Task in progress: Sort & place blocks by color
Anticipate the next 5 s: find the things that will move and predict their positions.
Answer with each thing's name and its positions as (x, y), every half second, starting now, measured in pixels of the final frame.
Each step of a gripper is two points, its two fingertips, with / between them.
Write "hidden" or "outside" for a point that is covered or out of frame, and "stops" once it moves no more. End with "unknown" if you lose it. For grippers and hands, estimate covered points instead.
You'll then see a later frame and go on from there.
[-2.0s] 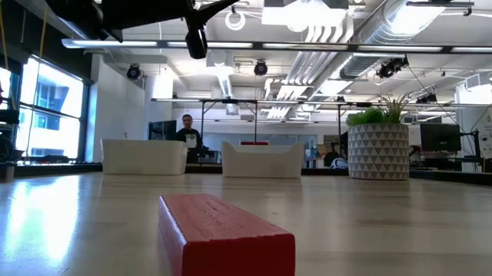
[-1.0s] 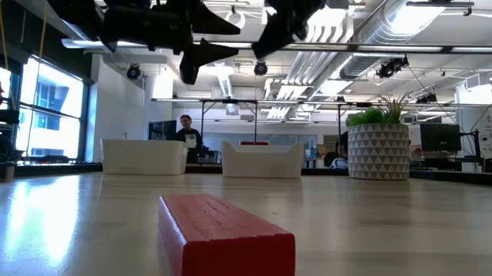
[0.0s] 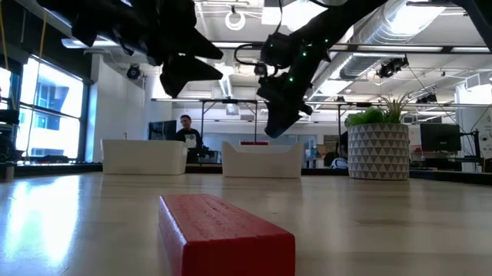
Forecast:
robot's left gripper: (223, 76)/(222, 59) (205, 91)/(209, 79) (169, 101)/(176, 93) (158, 107)/(166, 101) (154, 107)/(164, 103) (154, 107)/(164, 103) (150, 113)/(158, 108) (148, 114)/(157, 110) stops
robot's right gripper: (268, 133)/(274, 134) (268, 125)/(278, 128) (246, 96)/(257, 105) (213, 43)/(224, 62) outside outside outside (203, 36)/(234, 71) outside/(237, 36) outside/(192, 40) (139, 121)/(209, 163)

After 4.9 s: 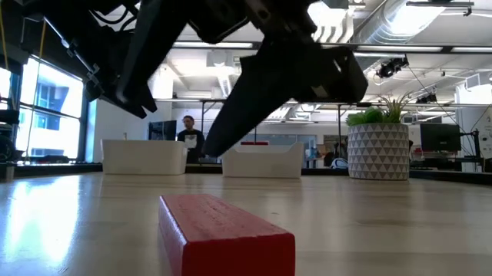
red wooden block: (222, 236) (219, 237) (218, 237) (281, 222) (326, 218) (336, 218) (285, 156) (225, 69) (214, 8) (211, 0) (210, 0)
robot's left gripper: (146, 116)/(155, 111) (146, 116)/(154, 111) (144, 117)/(153, 113) (144, 117)/(152, 114) (144, 117)/(152, 114) (144, 117)/(152, 114) (138, 122)/(143, 116) (158, 99)/(154, 87) (185, 39)/(174, 18) (198, 7)/outside (201, 11)/outside
robot's right gripper: (135, 96)/(207, 146) (178, 176)/(241, 199) (165, 223)/(236, 241) (249, 220)/(295, 222) (260, 223)/(303, 223) (293, 227)/(312, 225) (236, 151)/(249, 154) (194, 59)/(203, 66) outside outside outside

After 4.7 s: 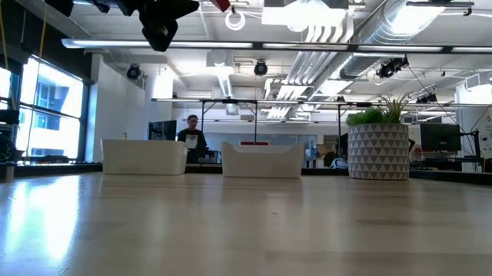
red wooden block: (211, 0) (210, 0) (209, 0) hidden hidden (154, 1) (43, 3) hidden hidden hidden hidden
robot's left gripper: (198, 5)/outside (201, 4)/outside outside outside outside (184, 7)/outside outside outside outside outside outside

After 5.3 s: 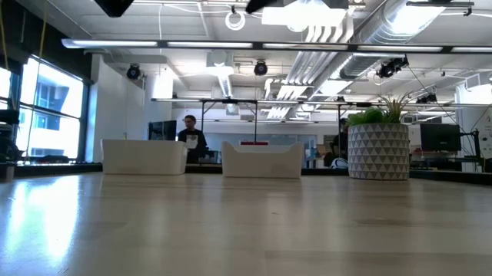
robot's left gripper: outside outside (106, 19)/outside (107, 52)/(80, 28) (114, 53)/(89, 38) (130, 57)/(113, 44) (123, 51)/(104, 37) (121, 38)/(102, 23) (121, 49)/(101, 35) stops
robot's right gripper: outside/(246, 7) (259, 36)/(267, 50) (302, 36)/(304, 54) (341, 54)/(340, 72) (372, 48)/(363, 66) (403, 42)/(385, 64) (406, 55)/(388, 75) (405, 67)/(387, 83) stops

